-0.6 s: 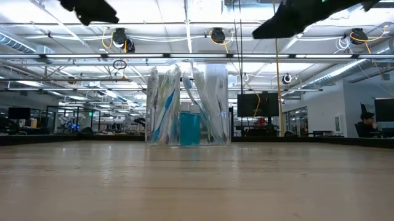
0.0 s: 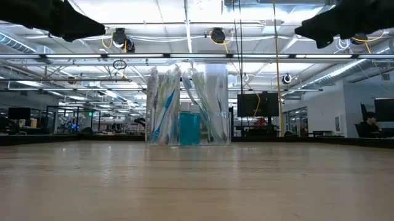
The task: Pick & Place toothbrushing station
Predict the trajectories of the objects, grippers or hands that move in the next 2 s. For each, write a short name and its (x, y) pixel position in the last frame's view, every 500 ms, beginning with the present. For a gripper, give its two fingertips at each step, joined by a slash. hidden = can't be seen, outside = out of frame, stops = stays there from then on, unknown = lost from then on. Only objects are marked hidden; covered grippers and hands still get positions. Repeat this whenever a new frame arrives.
robot's left gripper: (107, 32)/(106, 28) (99, 46)/(100, 44) (99, 59)/(100, 57) (99, 57)/(96, 55) (98, 55)/(94, 53)
robot's right gripper: (301, 23)/(295, 29) (315, 34)/(309, 40) (310, 48)/(304, 53) (310, 56)/(304, 61) (310, 56)/(304, 60)

